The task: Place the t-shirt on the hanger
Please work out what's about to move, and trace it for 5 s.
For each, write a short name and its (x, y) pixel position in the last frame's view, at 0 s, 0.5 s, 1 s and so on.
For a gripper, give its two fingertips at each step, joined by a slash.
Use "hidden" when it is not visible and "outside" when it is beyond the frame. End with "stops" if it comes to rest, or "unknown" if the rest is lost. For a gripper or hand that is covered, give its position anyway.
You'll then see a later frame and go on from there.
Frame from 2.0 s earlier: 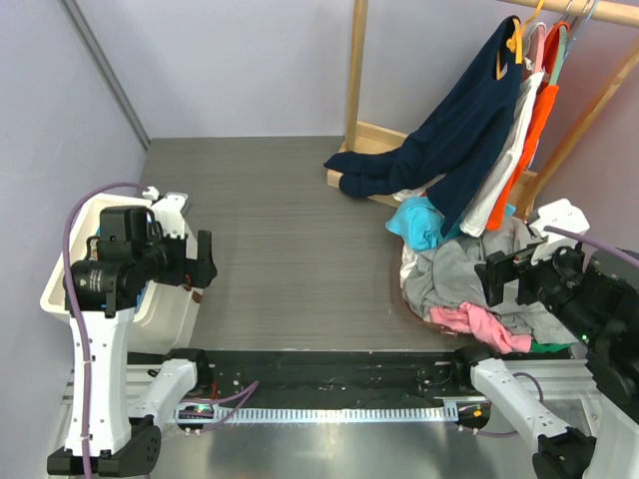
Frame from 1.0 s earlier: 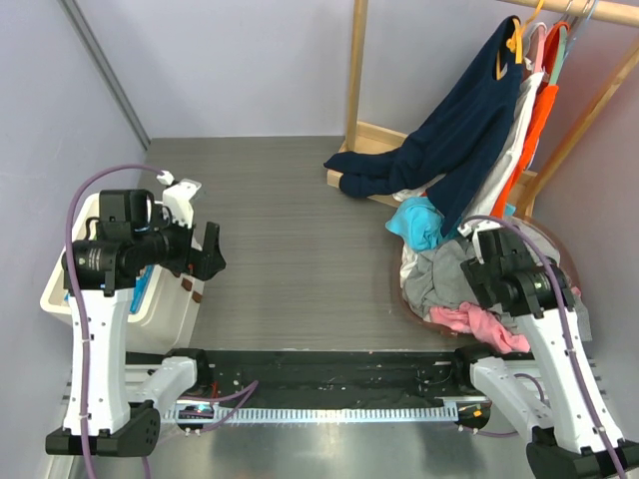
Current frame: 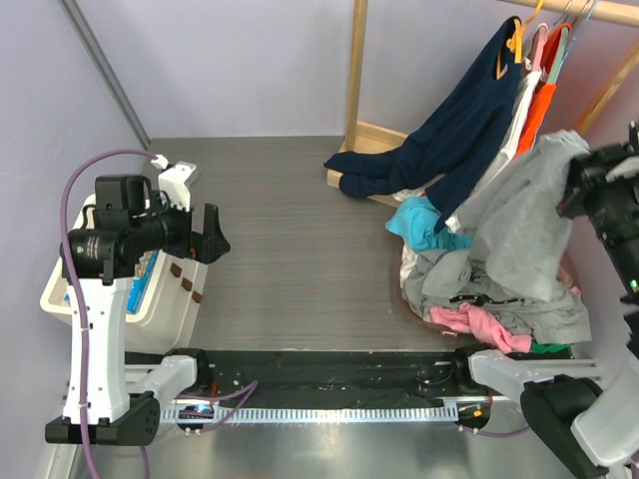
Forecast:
gray t-shirt: (521, 212) (408, 138) (340, 218) (299, 291) (299, 291) (299, 291) (301, 289) (301, 287) (306, 287) stops
robot's left gripper: (195, 234)/(230, 245) (193, 223)/(230, 231) (201, 226)/(235, 237) (249, 243)/(265, 264) (255, 277)/(265, 306) (251, 284)/(261, 312) (268, 297)/(272, 328) (303, 338)/(296, 359) (307, 290)/(297, 325) (264, 231)/(272, 267) (267, 241)/(272, 275)
robot's right gripper: (555, 142)/(555, 142) (447, 35)/(448, 34) (340, 290)/(349, 261) (349, 295)/(360, 276) (325, 247)/(337, 241) (316, 239)/(316, 239) (310, 207)/(310, 207) (278, 229)/(283, 227) (332, 238)/(348, 232) (326, 309)/(337, 296) (334, 313)/(334, 313)

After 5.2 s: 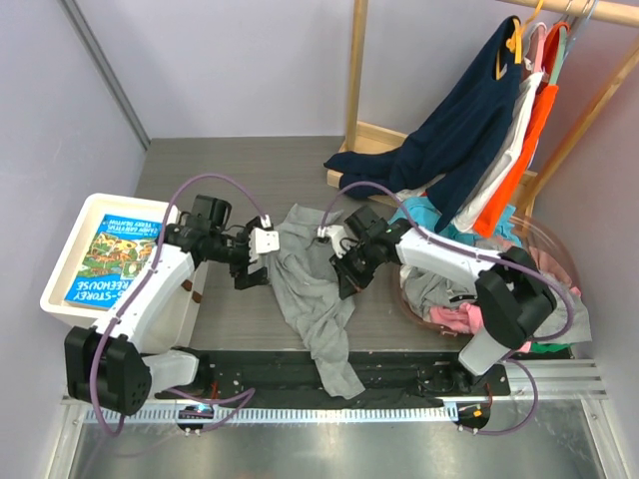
gray t-shirt: (310, 287) (310, 287) (310, 287) (310, 240) (311, 188) (313, 227) (314, 260) stops
robot's left gripper: (267, 248)/(269, 282) (292, 250)/(285, 277) (302, 241)/(294, 267) (289, 255)/(289, 256) (252, 124)/(253, 124) (251, 230)/(251, 231) (260, 304)/(261, 308) (252, 307)/(253, 336) (236, 230)/(262, 268) (253, 217)/(276, 252) (250, 225)/(273, 262)
robot's right gripper: (342, 297)/(342, 297) (357, 313)/(357, 313) (356, 316)/(356, 316) (361, 297)/(361, 297) (373, 119)/(373, 119) (367, 248)/(367, 248) (363, 294)/(364, 282) (366, 299)/(370, 262) (471, 129)/(526, 118) (558, 83)/(580, 95) (567, 127)/(589, 140)

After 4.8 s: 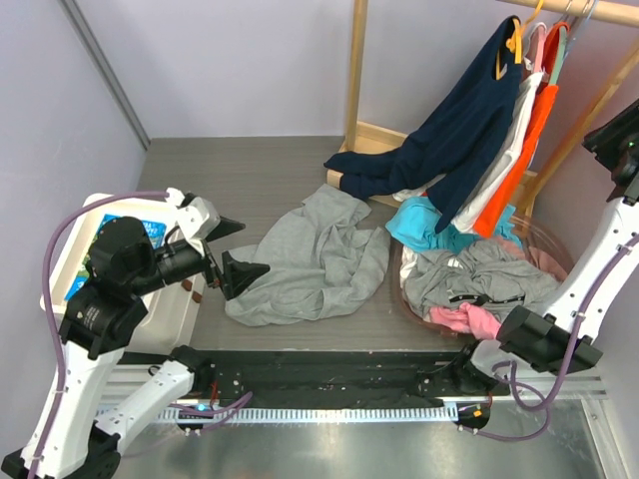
light blue wire hanger: (556, 88) (556, 88) (556, 88) (563, 86) (570, 83) (566, 96) (489, 93) (371, 178) (330, 247) (324, 263) (321, 261)
robot's left gripper: (248, 226)/(271, 263) (254, 226)/(276, 262) (259, 228)/(280, 262) (259, 229)/(281, 263) (261, 229)/(283, 262) (260, 232)/(281, 265) (258, 244)/(279, 275) (238, 231)/(265, 257) (253, 242)/(268, 282) (277, 273)/(277, 275) (275, 274)/(275, 275)
robot's right gripper: (586, 135)/(604, 149) (560, 112)/(580, 122) (543, 105)/(561, 113) (549, 104)/(555, 106) (565, 89)/(566, 89) (567, 124)/(567, 124) (516, 127)/(516, 126) (362, 177)/(362, 177) (373, 256)/(373, 256) (355, 264)/(355, 261) (331, 264)/(335, 226)

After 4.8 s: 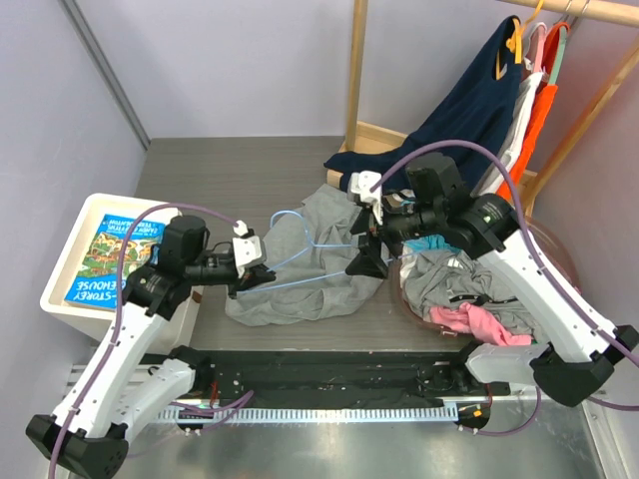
light blue wire hanger: (318, 259) (325, 262) (350, 275) (362, 287) (356, 290) (351, 290) (346, 290) (338, 287) (332, 283) (328, 285) (325, 287)
robot's left gripper: (276, 276)/(276, 276) (277, 277)/(277, 277) (260, 281)/(264, 303) (263, 302)/(262, 324) (266, 301)/(265, 320) (270, 309)/(269, 311) (271, 307)/(271, 309) (275, 300)/(275, 302) (282, 292)/(282, 294) (277, 286)/(278, 299) (259, 293)/(260, 314)
robot's right gripper: (346, 270)/(350, 233) (320, 254)/(320, 250) (370, 277)/(370, 276) (364, 284)/(364, 283) (357, 289)/(357, 288) (348, 289)/(347, 288) (337, 287)/(337, 286) (329, 288)/(329, 288) (316, 282)/(316, 281) stops

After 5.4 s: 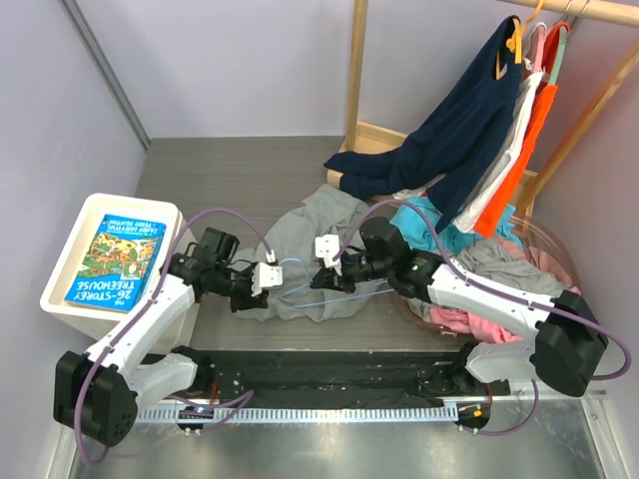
gray t-shirt: (313, 262) (312, 262) (310, 260) (309, 261) (309, 262) (308, 264) (307, 264) (307, 260) (300, 254) (300, 247) (304, 238)
light blue wire hanger: (323, 286) (319, 286) (311, 286) (307, 289) (301, 295) (296, 296) (292, 289) (288, 279) (294, 254) (297, 234) (298, 217)
robot's left gripper: (268, 301)/(268, 306) (278, 293)/(278, 296) (286, 285)/(287, 290) (288, 286)/(289, 286) (278, 296)/(278, 296) (277, 295)/(277, 296) (270, 289)/(271, 290) (258, 281)/(258, 282) (276, 259)/(276, 260) (278, 246)/(278, 247) (285, 213)/(285, 213)
robot's right gripper: (311, 284)/(311, 283) (305, 282)/(305, 281) (298, 279)/(298, 279) (294, 289)/(297, 264) (317, 265)/(331, 239) (335, 298)/(346, 275) (353, 288)/(353, 288) (367, 278)/(367, 277) (347, 263)/(347, 263) (344, 208)/(344, 207) (322, 219)/(325, 210)

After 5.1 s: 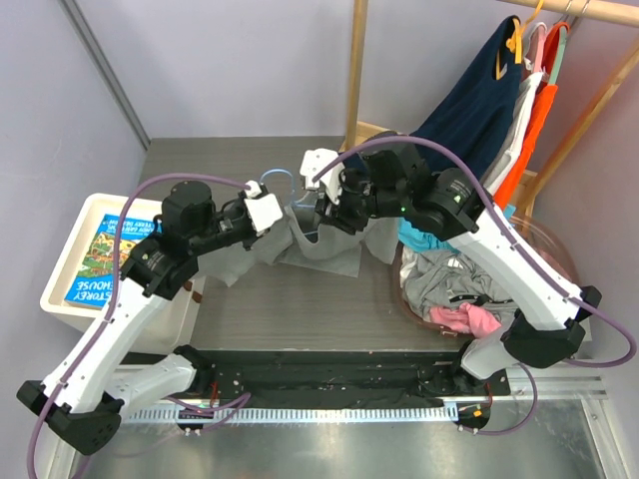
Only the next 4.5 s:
gray t-shirt: (305, 237) (305, 239) (307, 239) (310, 240) (319, 232) (327, 220) (323, 226) (325, 242) (327, 250) (326, 259)
light blue wire hanger: (299, 216) (300, 219) (300, 218) (317, 212) (332, 194) (328, 175) (319, 183) (314, 198) (313, 206) (296, 230)
robot's left gripper: (285, 213)/(286, 214) (287, 217)/(288, 217) (287, 217)/(288, 218) (269, 224)/(270, 226) (261, 204)/(269, 222) (289, 168)/(300, 192) (282, 179)/(290, 200) (303, 179)/(308, 197) (311, 194)/(311, 195) (298, 213)/(298, 214)
robot's right gripper: (322, 220)/(326, 205) (324, 218)/(328, 191) (307, 215)/(307, 214) (333, 202)/(333, 201) (344, 196)/(344, 195) (322, 174)/(322, 173) (327, 188)/(327, 188) (324, 210)/(325, 210) (316, 234)/(327, 214) (348, 278)/(354, 255)

